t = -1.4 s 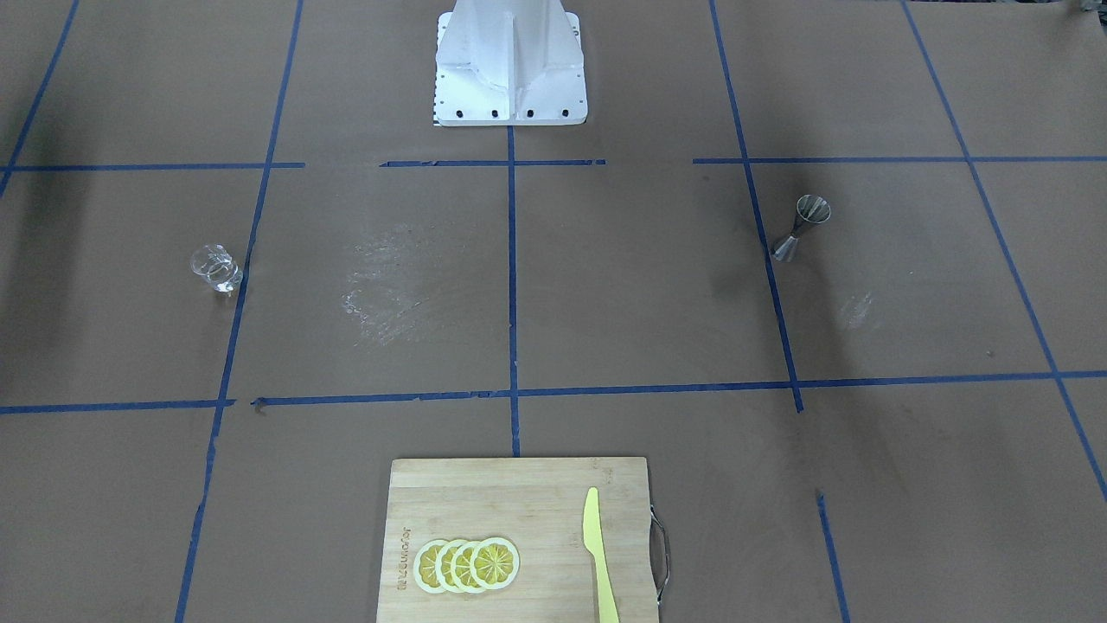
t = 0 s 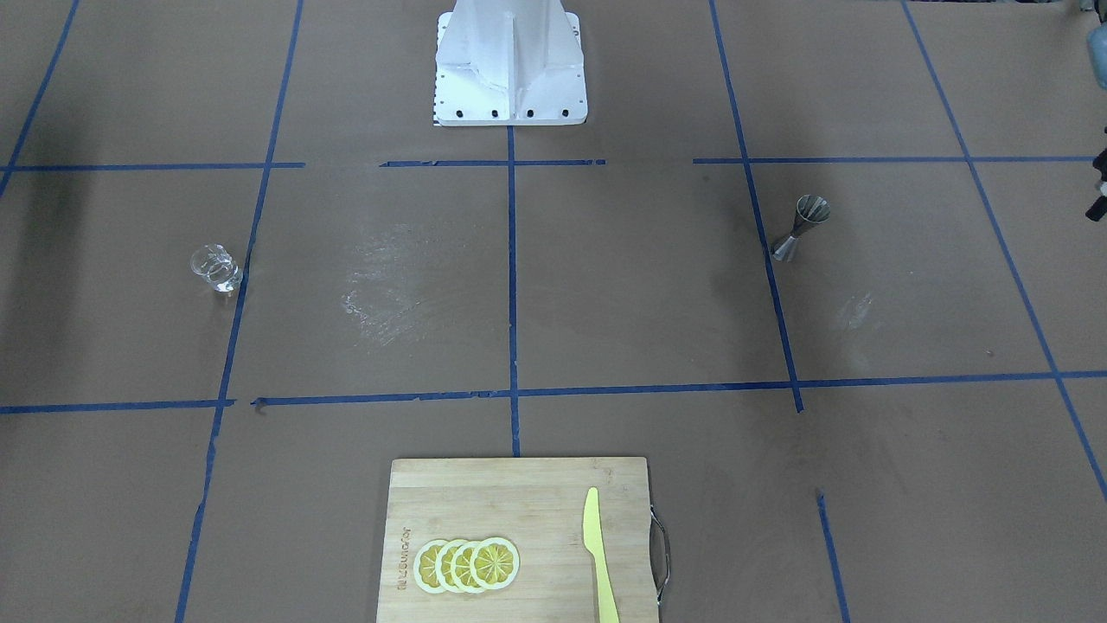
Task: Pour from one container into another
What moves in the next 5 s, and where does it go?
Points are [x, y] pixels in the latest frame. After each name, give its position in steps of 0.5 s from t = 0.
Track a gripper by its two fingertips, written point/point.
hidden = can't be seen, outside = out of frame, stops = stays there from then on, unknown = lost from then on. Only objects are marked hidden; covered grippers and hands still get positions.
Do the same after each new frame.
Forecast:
robot's left gripper: outside/[1099, 229] outside/[1031, 178] [1102, 190]/[1024, 168] outside/[1059, 162] [1025, 188]/[951, 180] [934, 208]/[870, 201] [903, 206]/[841, 200] [859, 205]/[799, 196] [841, 214]/[782, 205] [828, 224]/[772, 215] [823, 228]/[767, 220]

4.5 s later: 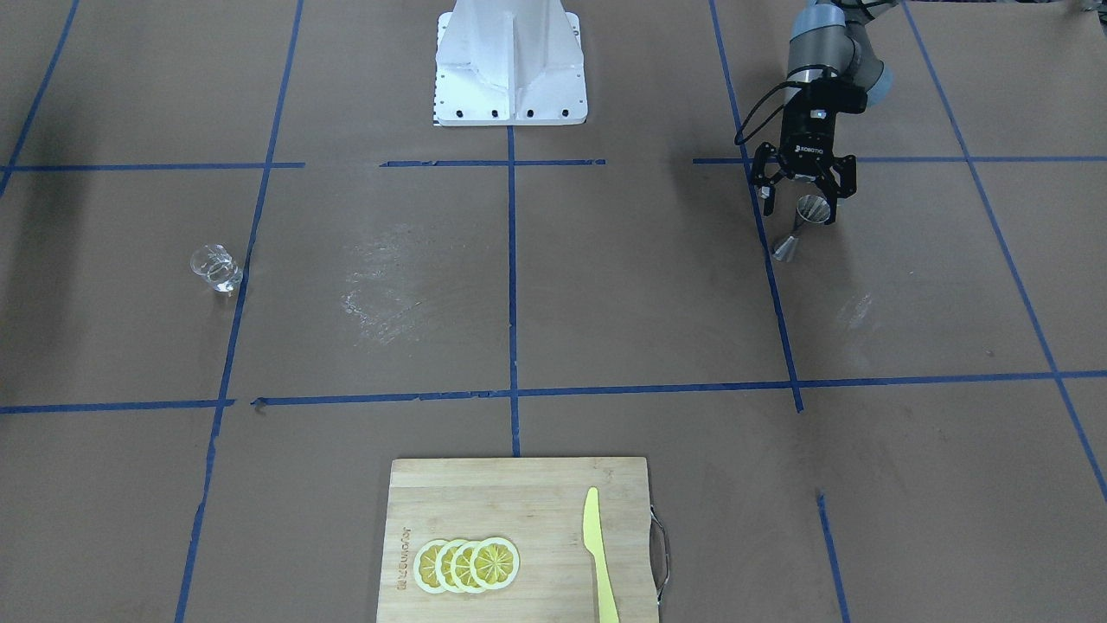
steel double-cone jigger: [801, 227] [801, 227] [801, 227] [801, 227] [801, 227] [801, 227] [801, 227] [801, 227] [805, 224] [802, 213] [797, 201]
robot's left gripper: [828, 224]/[771, 216] [823, 228]/[767, 220] [819, 231]/[763, 222] [816, 233]/[761, 223] [836, 243]/[779, 235] [832, 249]/[784, 243] [823, 252]/[775, 245] [818, 253]/[778, 248] [804, 255]/[791, 253] [796, 245]/[783, 243] [788, 234]/[776, 231]

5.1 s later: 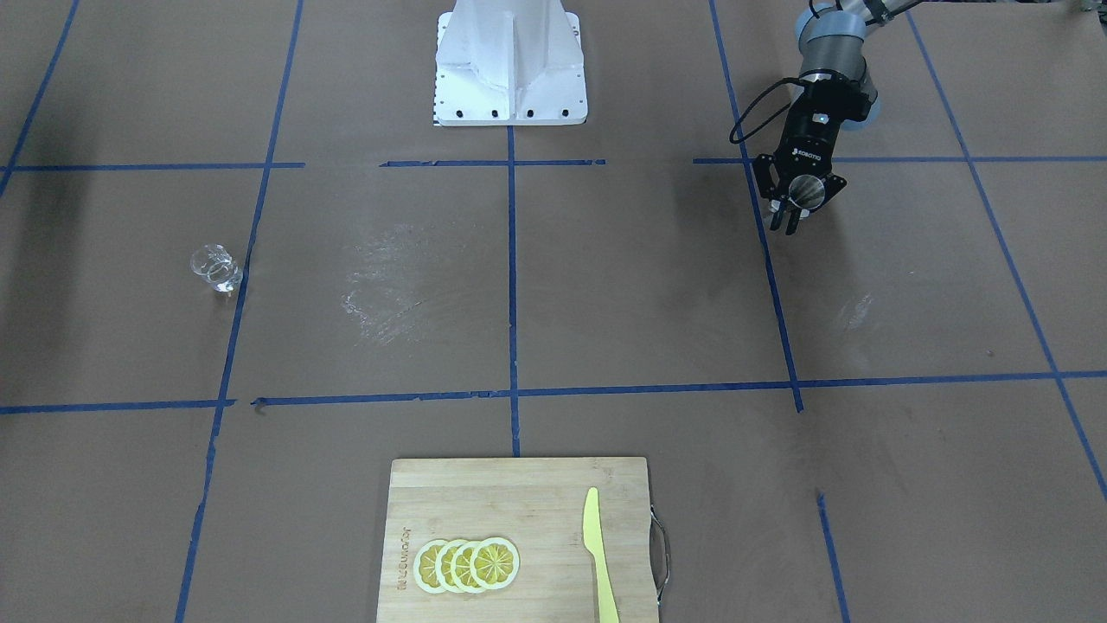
steel double-cone jigger: [796, 199] [752, 182] [697, 174] [618, 188] [553, 199] [516, 205] [478, 212] [484, 208] [491, 207] stops
robot's left gripper: [784, 234]/[772, 230] [744, 217]/[733, 210] [680, 200]/[673, 190] [594, 218]/[590, 207] [519, 226]/[516, 214] [479, 240]/[476, 227] [461, 245]/[458, 232] [464, 235]/[462, 223] [475, 236]/[473, 225] stops
robot's right gripper: outside outside outside outside outside outside outside outside outside [89, 200]/[16, 200] [195, 211]/[127, 205]

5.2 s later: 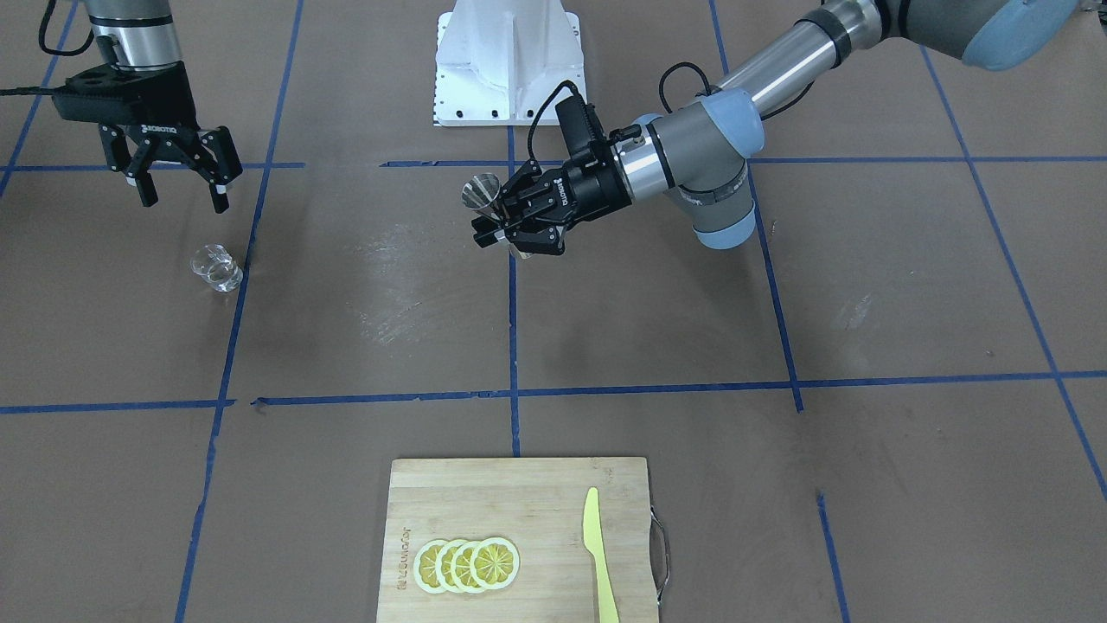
robot's right gripper: [220, 215]/[153, 208] [240, 242]/[176, 236] [246, 251]/[184, 247] [246, 263]/[184, 258] [256, 274]/[196, 269] [251, 276]/[191, 271] [236, 283]/[197, 279] [231, 285]/[198, 281] [235, 284]/[201, 281] [228, 284]/[193, 281] [216, 288]/[175, 286]

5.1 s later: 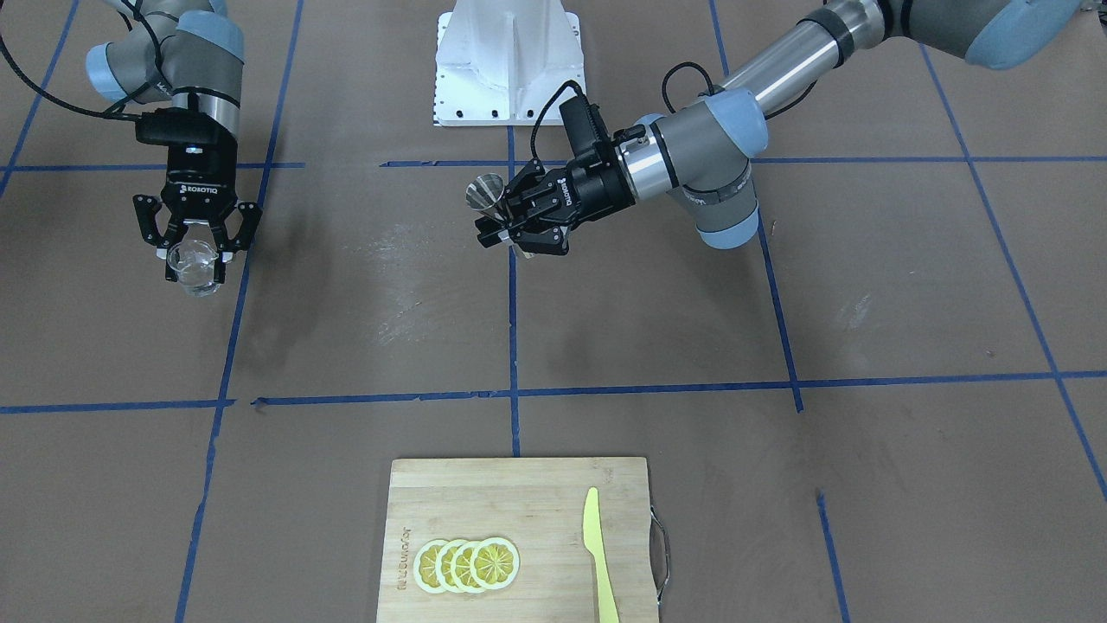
small clear glass cup: [197, 267] [244, 274] [289, 280] [313, 264] [337, 248] [361, 230] [386, 213] [409, 198] [426, 196] [437, 197] [444, 196]
robot's right gripper: [218, 286]/[177, 285] [264, 288]/[223, 293] [314, 300]/[271, 306] [370, 269]/[325, 276] [370, 268]/[323, 272] [381, 264]/[334, 266] [408, 244]/[364, 243] [433, 226]/[392, 224] [445, 225]/[406, 222] [459, 224]/[420, 220] [460, 229]/[423, 225]

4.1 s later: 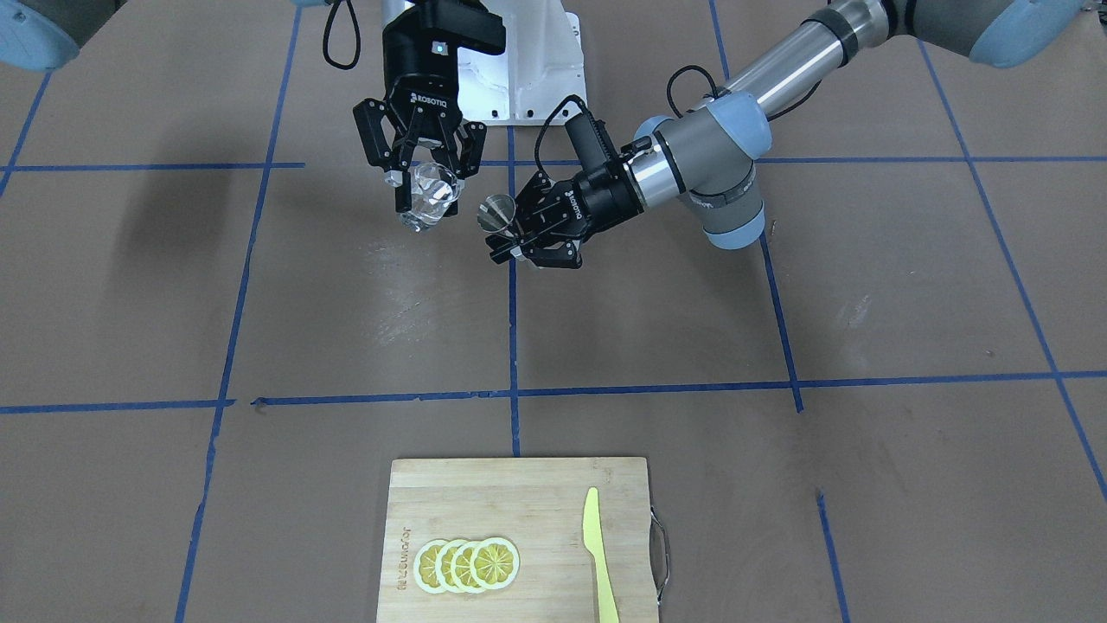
small clear glass cup: [429, 196] [439, 197] [445, 195] [448, 192] [452, 189] [454, 189] [456, 191] stops
robot's right gripper: [448, 225]/[408, 222] [459, 225]/[421, 221] [461, 229]/[424, 225] [467, 223]/[430, 218] [469, 220]/[434, 215] [471, 219]/[436, 214] [479, 222]/[446, 217] stops

